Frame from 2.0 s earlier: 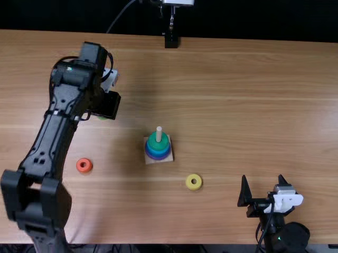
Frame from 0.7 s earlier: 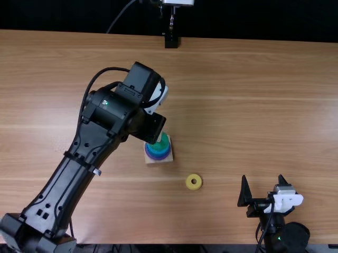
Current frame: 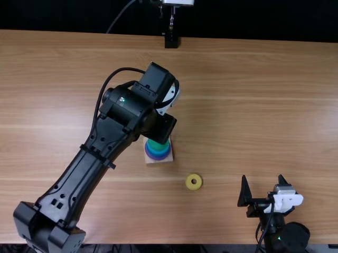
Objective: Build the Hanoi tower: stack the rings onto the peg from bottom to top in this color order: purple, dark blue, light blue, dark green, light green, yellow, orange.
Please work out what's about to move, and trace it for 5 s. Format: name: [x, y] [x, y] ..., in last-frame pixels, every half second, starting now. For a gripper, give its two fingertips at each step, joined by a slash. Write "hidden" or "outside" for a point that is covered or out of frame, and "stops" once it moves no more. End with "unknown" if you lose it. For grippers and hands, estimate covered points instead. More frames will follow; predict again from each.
robot's left gripper: [149, 123]/[168, 131] [151, 123]/[169, 132] [150, 123]/[170, 132] [146, 121]/[174, 134] [139, 108]/[171, 120] [110, 89]/[147, 98] [57, 102]/[96, 104] [44, 157]/[82, 156] [52, 176]/[88, 177] [56, 178]/[91, 180] [56, 178]/[90, 179]

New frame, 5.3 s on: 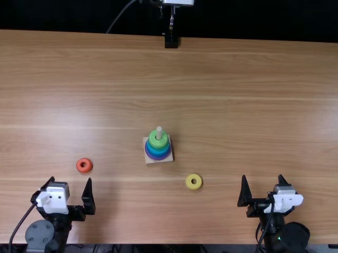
robot's right gripper: [243, 176]/[278, 175] [243, 176]/[278, 175] [243, 176]/[278, 175] [243, 176]/[278, 175] [243, 176]/[278, 175] [259, 169]/[299, 168] [242, 139]/[281, 133] [192, 156]/[225, 146] [185, 168]/[215, 159] [182, 178]/[212, 171] [179, 181]/[208, 172]

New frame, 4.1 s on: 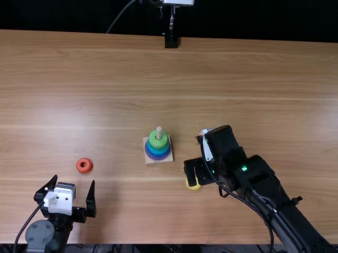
robot's right gripper: [184, 170]/[214, 161] [182, 178]/[211, 171] [180, 182]/[209, 172] [179, 182]/[209, 176] [177, 186]/[207, 179] [179, 187]/[206, 181] [185, 185]/[201, 182] [184, 169]/[201, 166] [187, 158]/[205, 155] [169, 139]/[188, 135] [152, 135]/[171, 131]

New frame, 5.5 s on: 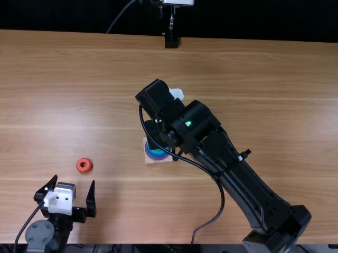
robot's right gripper: [150, 134]/[169, 129] [148, 134]/[166, 129] [145, 130]/[163, 125] [145, 131]/[163, 125] [148, 129]/[166, 123] [151, 133]/[169, 127] [151, 133]/[169, 127] [149, 131]/[167, 125] [149, 132]/[167, 126] [144, 133]/[171, 124] [170, 106]/[202, 102]

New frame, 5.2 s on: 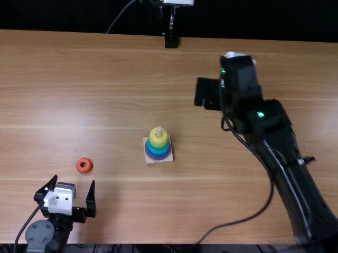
robot's left gripper: [60, 176]/[94, 182] [60, 176]/[94, 182] [60, 176]/[94, 182] [60, 176]/[94, 182] [60, 176]/[94, 182] [60, 176]/[95, 182] [60, 176]/[95, 182] [60, 176]/[95, 182] [60, 176]/[95, 182] [50, 173]/[89, 179] [38, 190]/[76, 188]
robot's right gripper: [194, 85]/[228, 86] [234, 103]/[273, 96] [254, 148]/[294, 144] [249, 171]/[286, 169] [245, 175]/[280, 173] [249, 175]/[285, 175] stops

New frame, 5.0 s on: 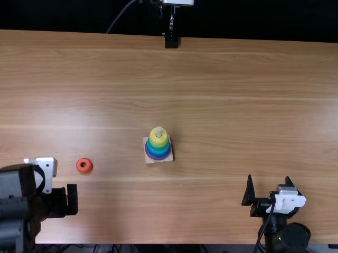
robot's left gripper: [38, 190]/[76, 188] [49, 171]/[84, 171] [60, 153]/[93, 157] [63, 160]/[95, 164] [67, 157]/[98, 161] [67, 162]/[98, 166] [68, 165]/[98, 169] [76, 166]/[90, 168] [73, 154]/[89, 156] [85, 143]/[101, 145] [102, 136]/[119, 139]

